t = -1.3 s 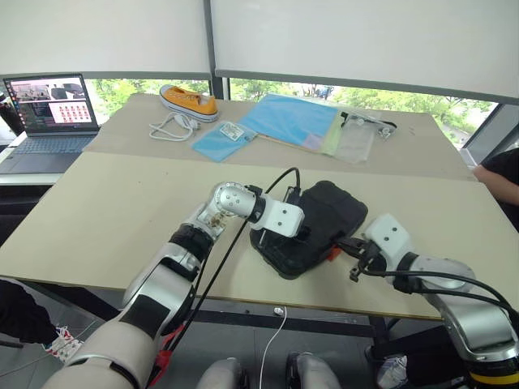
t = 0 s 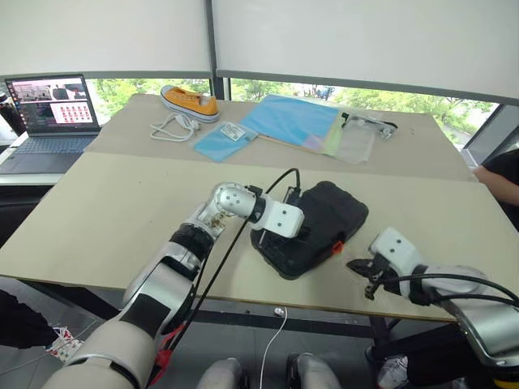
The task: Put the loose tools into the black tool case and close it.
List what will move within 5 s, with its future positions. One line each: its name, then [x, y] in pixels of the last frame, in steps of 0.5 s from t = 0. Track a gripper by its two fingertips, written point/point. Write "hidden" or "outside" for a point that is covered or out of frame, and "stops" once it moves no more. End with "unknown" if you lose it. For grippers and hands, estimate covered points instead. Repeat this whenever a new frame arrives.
right gripper: [346, 265]/[349, 263] [336, 259]/[348, 249] [327, 256]/[344, 242] [327, 254]/[337, 245] [332, 255]/[342, 246] [337, 257]/[348, 248] [341, 259]/[352, 250] [339, 270]/[357, 254] [342, 266]/[349, 259] [334, 260]/[338, 257] [335, 258]/[339, 256]

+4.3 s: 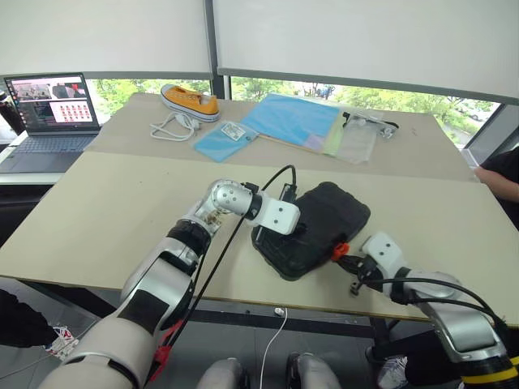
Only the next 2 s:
right gripper: [334, 260]/[337, 258] [335, 259]/[338, 256] [337, 256]/[341, 254] [334, 248]/[337, 245] [330, 239]/[333, 237]

